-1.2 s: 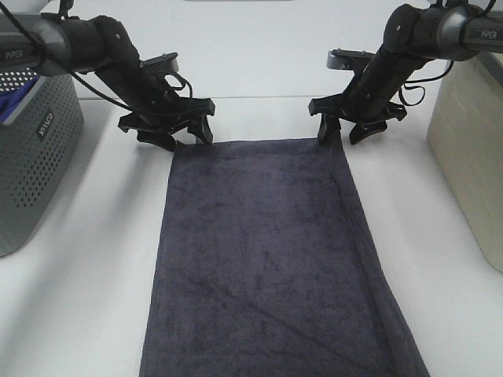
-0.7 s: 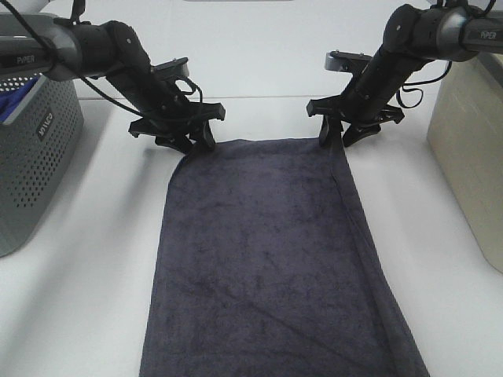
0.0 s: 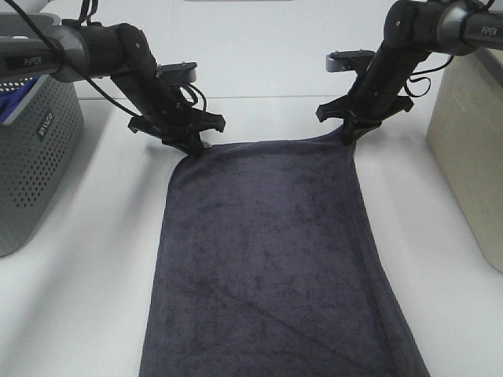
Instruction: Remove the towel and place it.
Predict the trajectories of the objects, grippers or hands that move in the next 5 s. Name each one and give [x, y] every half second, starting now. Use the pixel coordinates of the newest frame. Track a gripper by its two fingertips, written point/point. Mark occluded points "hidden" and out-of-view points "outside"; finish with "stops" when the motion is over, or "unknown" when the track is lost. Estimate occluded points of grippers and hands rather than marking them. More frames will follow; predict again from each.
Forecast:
dark grey towel: [273, 268] [274, 257] [277, 245] [279, 236] [280, 238] [281, 246] [281, 249] stops
left gripper: [196, 155]/[201, 152] [183, 132]/[189, 130] [180, 102]/[186, 101] [183, 78]/[189, 77] [188, 83]/[195, 81] [193, 102]/[200, 99] [197, 113]/[204, 110] [197, 119]/[209, 112] [192, 98]/[207, 89] [187, 64]/[198, 60] outside
right gripper: [344, 143]/[350, 143] [336, 114]/[342, 115] [330, 85]/[337, 87] [326, 67]/[333, 69] [322, 75]/[328, 77] [318, 92]/[325, 94] [316, 98]/[323, 100] [317, 99]/[327, 103] [322, 83]/[336, 86] [325, 63]/[341, 59] outside

